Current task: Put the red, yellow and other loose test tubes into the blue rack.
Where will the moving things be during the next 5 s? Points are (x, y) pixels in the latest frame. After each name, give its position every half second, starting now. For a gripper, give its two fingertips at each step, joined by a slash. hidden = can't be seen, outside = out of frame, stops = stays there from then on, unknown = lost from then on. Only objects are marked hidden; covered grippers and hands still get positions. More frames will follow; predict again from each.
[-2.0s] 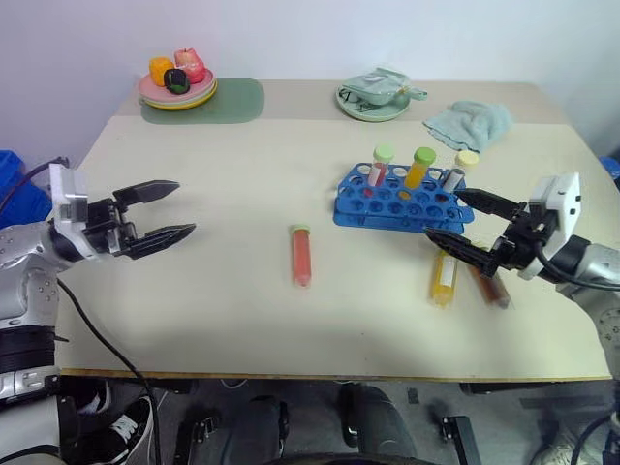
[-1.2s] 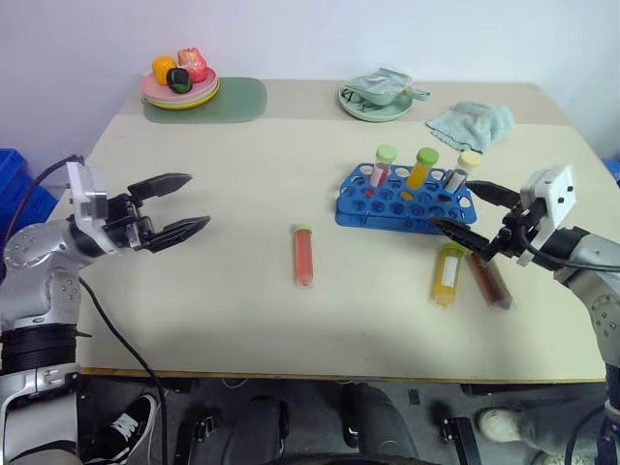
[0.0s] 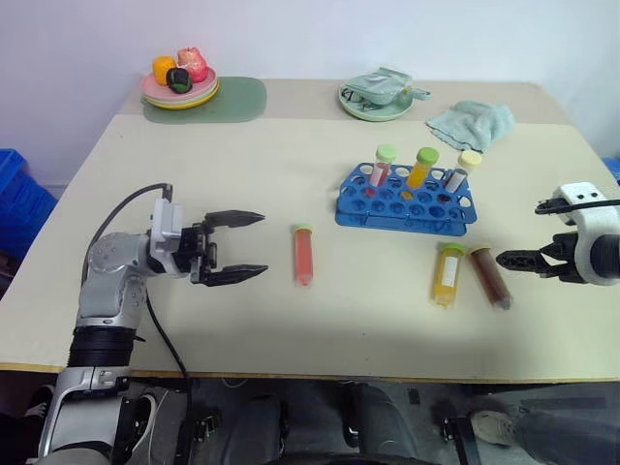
brown liquid test tube: (490, 276) (490, 276) (490, 276) (490, 276) (490, 276) (490, 276) (490, 276) (490, 276) (491, 276) (496, 274) (508, 255)
left gripper: (265, 217)/(268, 267) (265, 225)/(269, 276) (266, 226)/(270, 277) (267, 232)/(272, 282) (267, 232)/(272, 284) (267, 232)/(272, 283) (268, 230)/(274, 281) (267, 231)/(273, 282) (268, 229)/(273, 281) (268, 228)/(274, 279) (266, 224)/(272, 274)
right gripper: (496, 259)/(539, 251) (480, 265)/(520, 259) (466, 267)/(507, 262) (473, 274)/(510, 266) (470, 279)/(508, 269) (463, 281)/(504, 272) (462, 268)/(501, 263) (469, 266)/(500, 261) (474, 265)/(500, 259) (479, 264)/(500, 257) (490, 243)/(512, 237)

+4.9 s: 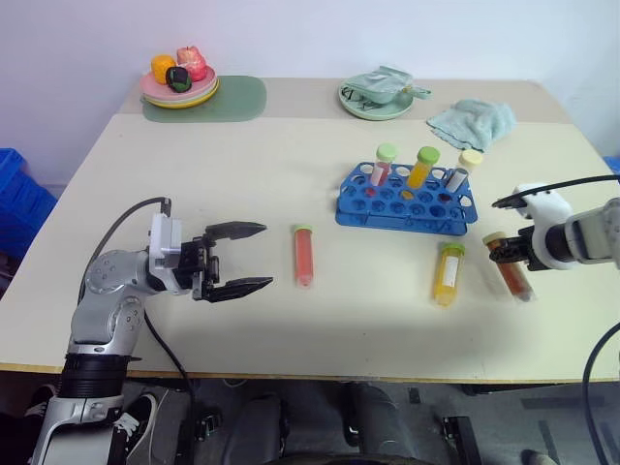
brown liquid test tube: (510, 267) (501, 204) (498, 151) (482, 163) (466, 176) (461, 182) (463, 183) (462, 186) (458, 197) stops
left gripper: (267, 228)/(273, 279) (260, 209)/(267, 256) (254, 196)/(262, 239) (257, 194)/(263, 238) (260, 192)/(265, 237) (260, 193)/(265, 237) (259, 193)/(264, 237) (258, 194)/(263, 237) (256, 195)/(262, 240) (257, 196)/(262, 240) (259, 209)/(262, 253)
right gripper: (489, 257)/(511, 249) (491, 188)/(516, 189) (497, 131)/(527, 140) (479, 148)/(508, 154) (461, 166)/(488, 167) (456, 170)/(483, 172) (458, 171)/(485, 173) (457, 174)/(483, 175) (440, 180)/(486, 176) (483, 123)/(538, 124) (480, 149)/(530, 151)

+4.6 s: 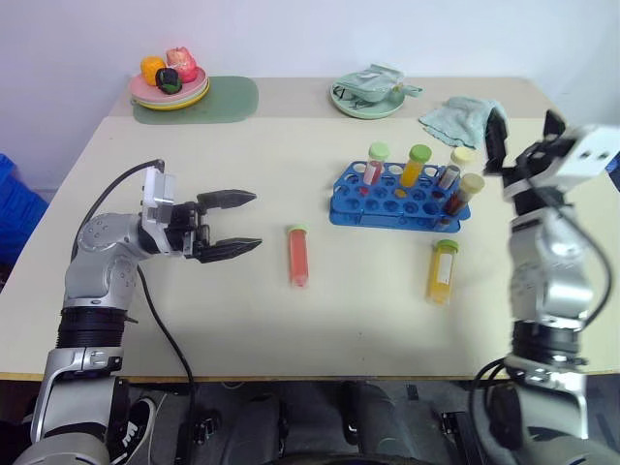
yellow liquid test tube: (446, 274) (446, 274) (446, 274) (446, 274) (446, 274) (446, 274) (446, 274) (447, 273) (437, 276) (427, 278) (430, 208)
left gripper: (257, 196)/(263, 240) (260, 212)/(262, 256) (263, 228)/(262, 273) (265, 238)/(263, 283) (265, 239)/(265, 285) (266, 239)/(267, 286) (268, 241)/(268, 288) (268, 241)/(269, 288) (268, 237)/(269, 283) (268, 232)/(269, 278) (264, 224)/(266, 268)
right gripper: (495, 108)/(550, 110) (476, 160)/(525, 162) (458, 211)/(499, 213) (443, 242)/(480, 245) (433, 260)/(470, 262) (423, 254)/(462, 256) (425, 258)/(462, 259) (434, 263)/(458, 262) (423, 267)/(447, 263) (413, 272)/(436, 265) (420, 199)/(446, 197)

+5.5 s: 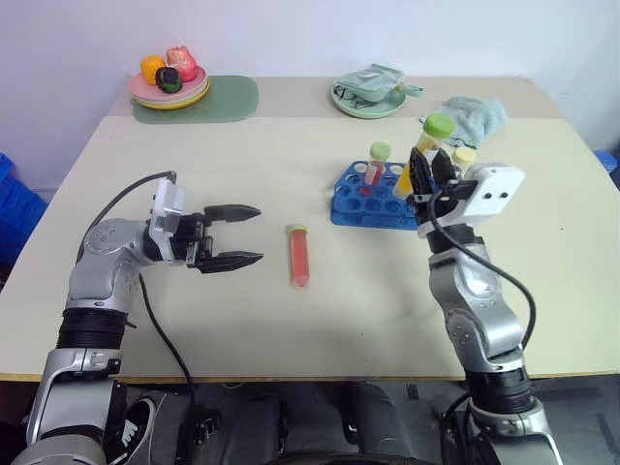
yellow liquid test tube: (421, 157) (424, 168) (417, 171) (422, 174) (418, 184) (410, 194) (412, 197) (415, 198) (418, 198) (421, 198) (425, 199)
left gripper: (262, 212)/(263, 255) (260, 212)/(263, 255) (261, 207)/(263, 251) (261, 202)/(265, 246) (260, 201)/(264, 245) (257, 199)/(262, 244) (258, 204)/(265, 246) (260, 212)/(272, 249) (269, 225)/(289, 250) (279, 219)/(302, 233) (289, 212)/(315, 216)
right gripper: (414, 147)/(441, 149) (417, 160)/(442, 160) (410, 164)/(433, 163) (415, 167)/(438, 166) (408, 175)/(439, 173) (395, 178)/(445, 172) (406, 160)/(454, 146) (414, 161)/(451, 131) (391, 227)/(413, 173) (380, 228)/(400, 177) (368, 229)/(388, 180)

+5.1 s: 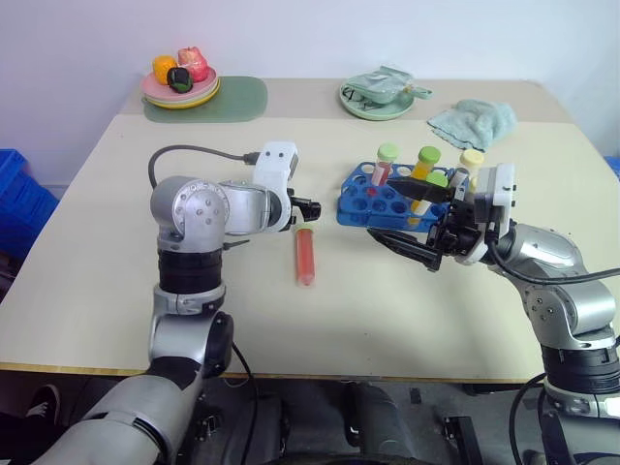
red liquid test tube: (301, 256) (303, 256) (305, 256) (306, 256) (307, 256) (308, 255) (291, 254) (246, 257) (248, 257) (242, 255) (239, 249)
left gripper: (291, 211)/(318, 213) (291, 224)/(318, 226) (292, 236)/(321, 238) (295, 242)/(323, 244) (299, 242)/(319, 243) (299, 243)/(318, 244) (283, 241)/(301, 242) (239, 243)/(257, 247) (242, 242)/(261, 247) (237, 238)/(256, 242) (234, 230)/(253, 233)
right gripper: (366, 230)/(386, 181) (366, 230)/(386, 182) (365, 229)/(386, 183) (364, 229)/(387, 184) (364, 232)/(387, 187) (364, 232)/(387, 187) (364, 231)/(387, 187) (364, 231)/(387, 187) (365, 232)/(387, 187) (366, 242)/(385, 196) (367, 250)/(384, 203)

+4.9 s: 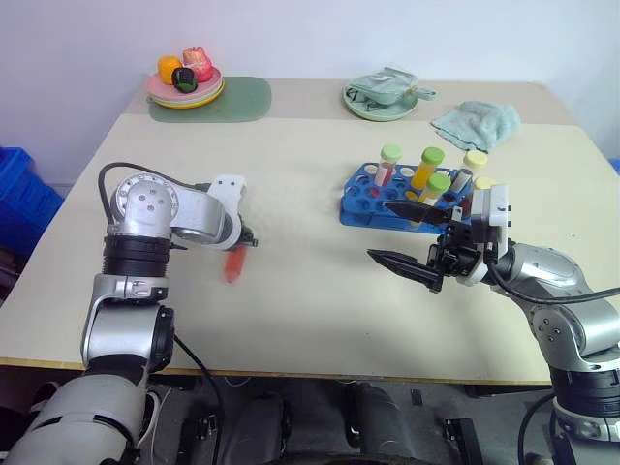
red liquid test tube: (237, 254) (244, 228) (273, 169) (309, 151) (342, 152) (368, 162) (391, 173) (400, 175) (403, 178) (401, 176) (398, 174)
left gripper: (232, 235)/(252, 238) (239, 210)/(259, 214) (270, 152)/(294, 155) (301, 131)/(325, 137) (331, 131)/(359, 136) (364, 141)/(388, 150) (391, 152)/(412, 164) (400, 155)/(419, 168) (404, 157)/(422, 171) (401, 155)/(421, 167) (398, 153)/(419, 165)
right gripper: (367, 251)/(384, 203) (366, 246)/(385, 201) (372, 217)/(399, 175) (384, 213)/(414, 171) (387, 213)/(420, 173) (394, 215)/(429, 176) (402, 214)/(437, 176) (418, 226)/(454, 190) (422, 232)/(461, 198) (424, 232)/(465, 198) (426, 232)/(469, 197)

